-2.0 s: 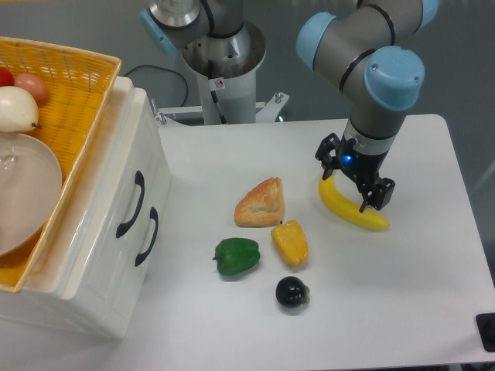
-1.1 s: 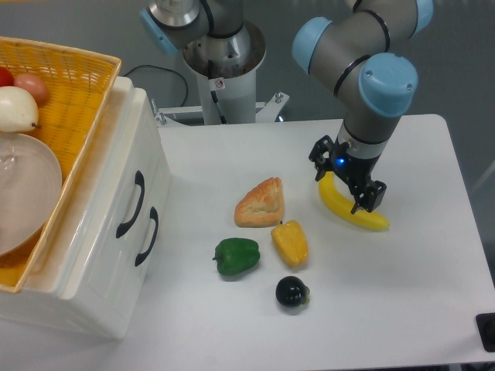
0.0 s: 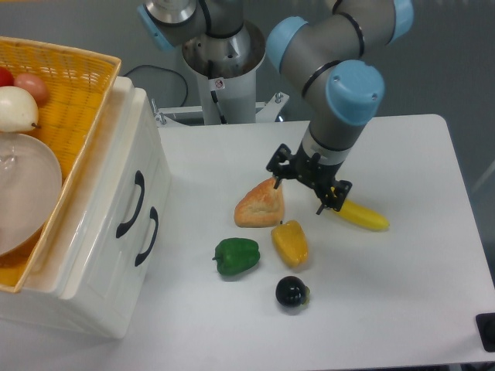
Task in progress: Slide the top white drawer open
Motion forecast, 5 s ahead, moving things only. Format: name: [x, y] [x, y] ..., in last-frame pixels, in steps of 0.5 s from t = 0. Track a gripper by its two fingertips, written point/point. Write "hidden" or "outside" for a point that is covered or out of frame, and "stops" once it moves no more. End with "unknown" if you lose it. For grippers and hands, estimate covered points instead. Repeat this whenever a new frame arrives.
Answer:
gripper: [319, 209]/[280, 185] [285, 213]/[245, 191] [260, 215]/[218, 196] [234, 218]/[192, 199] [223, 216]/[181, 196] [208, 214]/[165, 196] [203, 212]/[158, 199] [193, 211]/[147, 199] [187, 214]/[141, 198] stops

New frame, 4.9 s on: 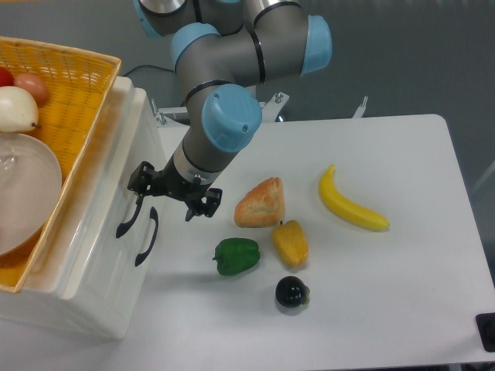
white drawer with black handle: [70, 198] [70, 198] [70, 198] [70, 198] [70, 198] [70, 198] [70, 198] [71, 198] [74, 199] [77, 200] [83, 201]
gripper: [186, 216]/[140, 201] [183, 218]/[138, 202] [182, 218]/[138, 203] [182, 217]/[137, 202] [179, 216]/[134, 200] [180, 217]/[135, 200] [182, 218]/[137, 201] [182, 220]/[138, 203] [185, 220]/[141, 203] [188, 221]/[143, 205] [195, 223]/[151, 207]

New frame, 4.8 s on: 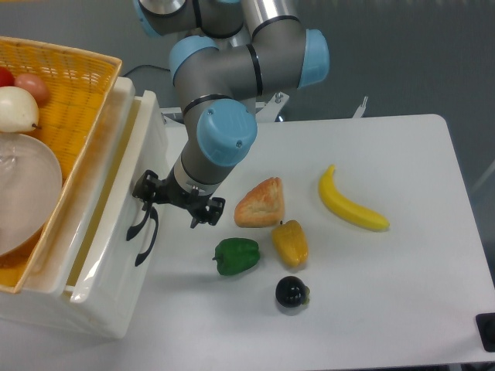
white drawer with black handle: [80, 200] [88, 202] [96, 203] [103, 205] [108, 206] [115, 207] [124, 209] [132, 210] [138, 211] stops
gripper: [190, 224]/[145, 207] [200, 223]/[156, 207] [207, 225]/[162, 210] [215, 227]/[171, 212] [219, 228]/[175, 213] [227, 229]/[182, 215] [234, 230]/[190, 214] [244, 231]/[200, 217] [249, 232]/[205, 217] [255, 234]/[211, 219] [255, 234]/[211, 219]

